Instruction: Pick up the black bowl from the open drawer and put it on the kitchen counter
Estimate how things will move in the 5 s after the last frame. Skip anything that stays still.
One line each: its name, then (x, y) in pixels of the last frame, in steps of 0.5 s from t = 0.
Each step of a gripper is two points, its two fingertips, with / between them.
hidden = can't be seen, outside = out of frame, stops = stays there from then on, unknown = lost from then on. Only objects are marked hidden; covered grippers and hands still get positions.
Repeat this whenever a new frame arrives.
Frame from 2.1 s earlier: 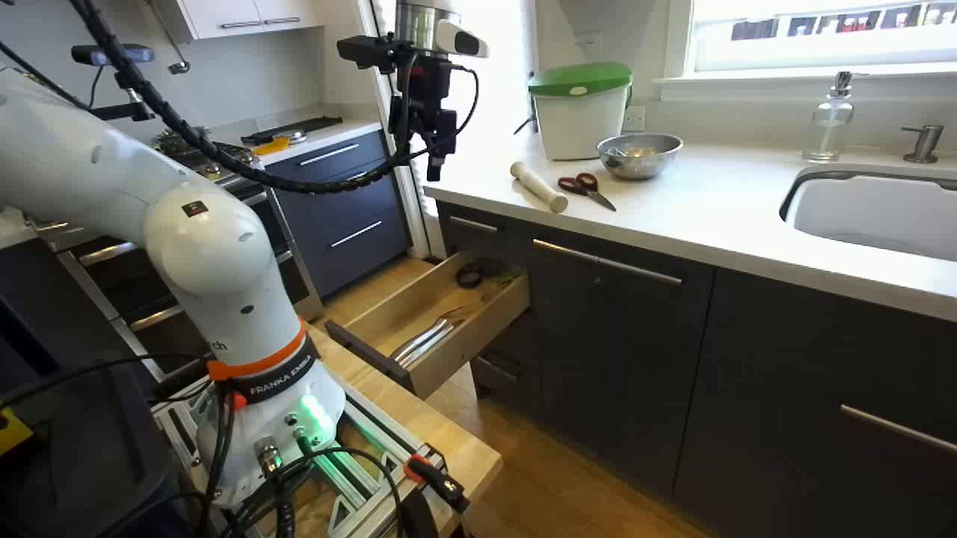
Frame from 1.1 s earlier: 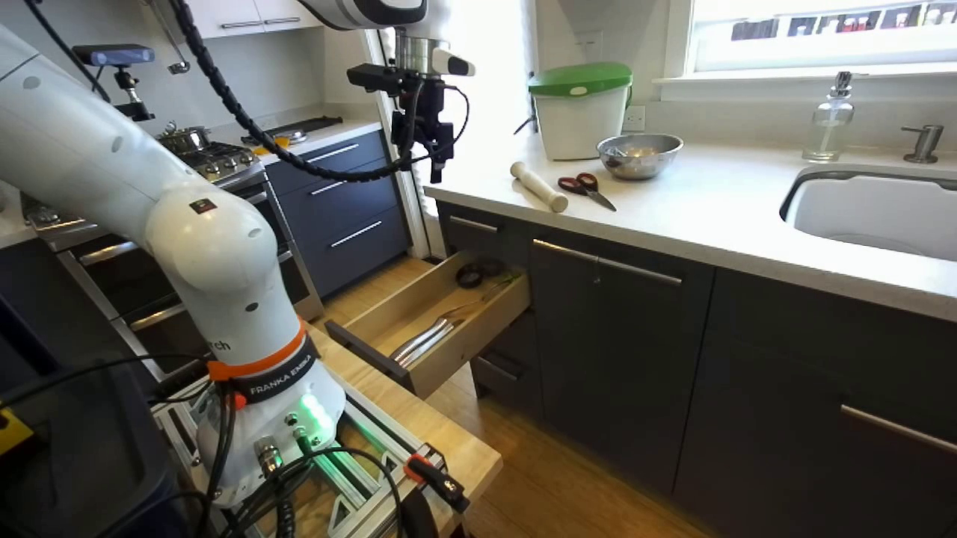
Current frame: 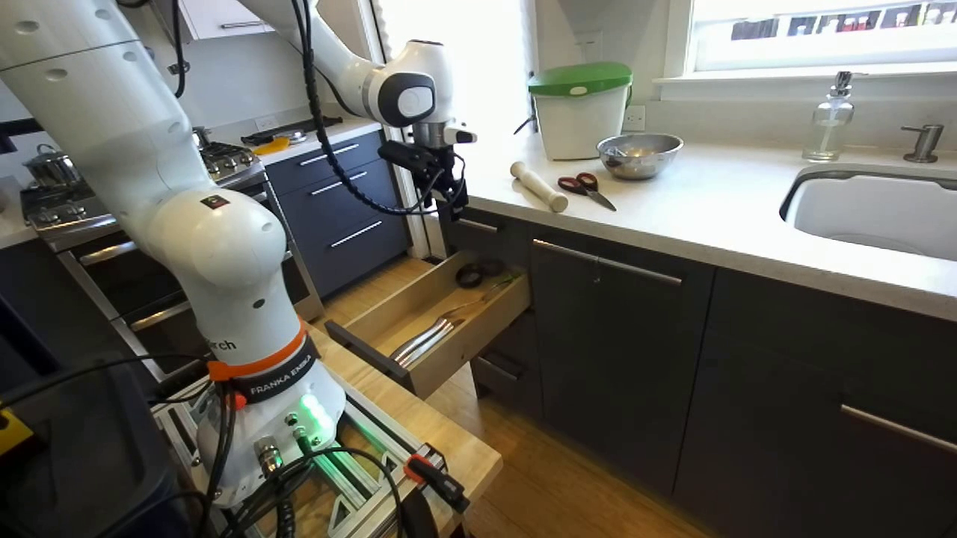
gripper: (455, 220)/(430, 208) (456, 218)/(430, 206) (454, 236)/(430, 220) (448, 259)/(429, 239) (445, 263)/(428, 242) (448, 263)/(432, 242) (460, 275)/(448, 252) (469, 287)/(455, 266) (471, 284)/(457, 263) (474, 287)/(459, 266) (475, 295)/(463, 272)

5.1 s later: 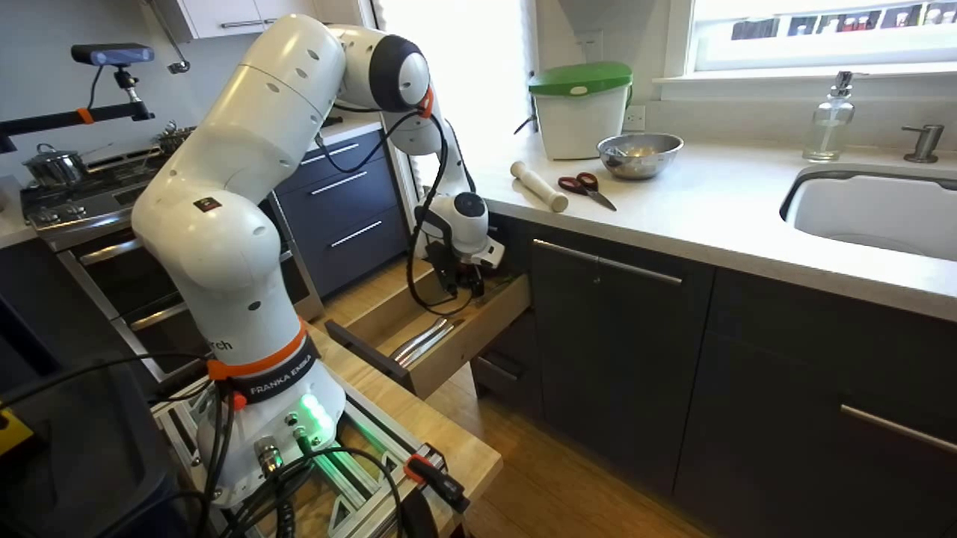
gripper: (474, 295)/(463, 272) (473, 295)/(463, 273) (469, 295)/(461, 274) (459, 290)/(453, 275) (470, 285)/(465, 269) (479, 289)/(474, 272) (477, 293)/(472, 277) (472, 287)/(471, 283) (468, 290)/(467, 288) (460, 304)/(459, 301) (453, 296)/(452, 293)

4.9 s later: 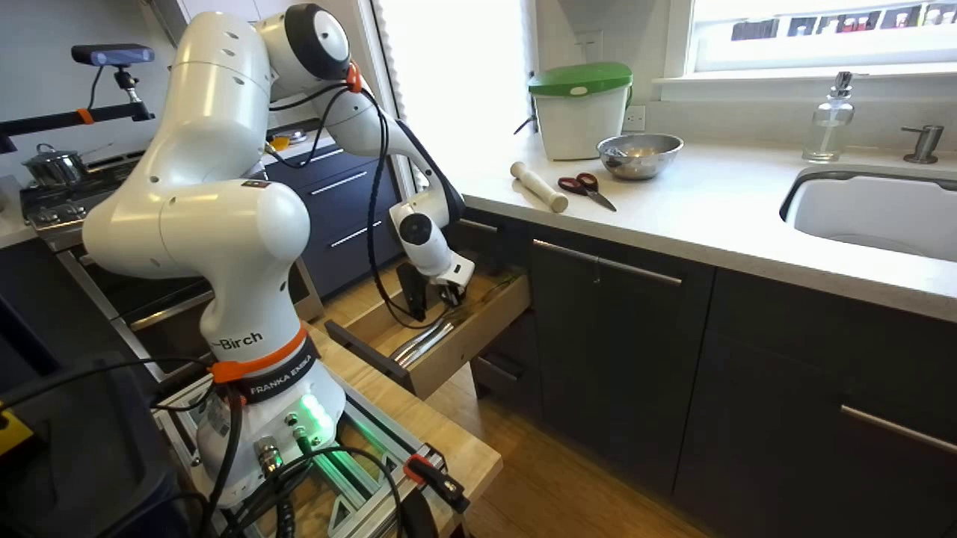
small black bowl: hidden hidden hidden (421, 248) (403, 198) (395, 183) (396, 180) (408, 166) (431, 155) (449, 149) (462, 144)
gripper: (456, 300)/(454, 297) (448, 285)/(447, 282) (435, 284)/(433, 281) (421, 257)/(419, 254) (404, 202)/(402, 199) (399, 190)/(398, 187) (401, 189)/(399, 186) (409, 176)/(408, 173) (432, 164)/(432, 160) (445, 168)/(445, 165) (459, 148)/(459, 145)

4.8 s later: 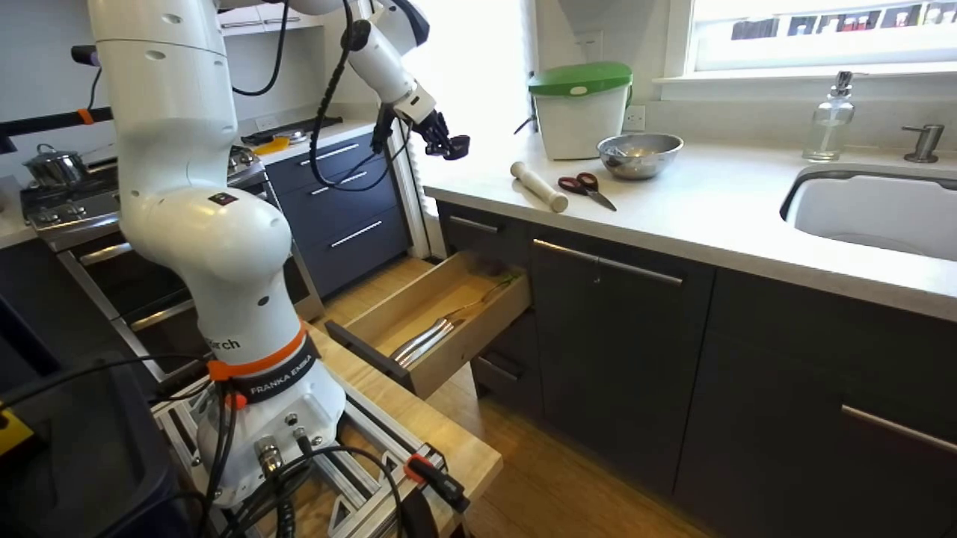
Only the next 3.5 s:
small black bowl: (456, 148) (471, 139) (479, 145) (477, 159) (476, 169) stops
gripper: (453, 156)/(454, 153) (468, 142)/(469, 140) (477, 151)/(478, 149) (475, 167)/(476, 165) (476, 177)/(476, 175) (475, 181)/(477, 169) (445, 157)/(443, 136) (420, 148)/(417, 130)

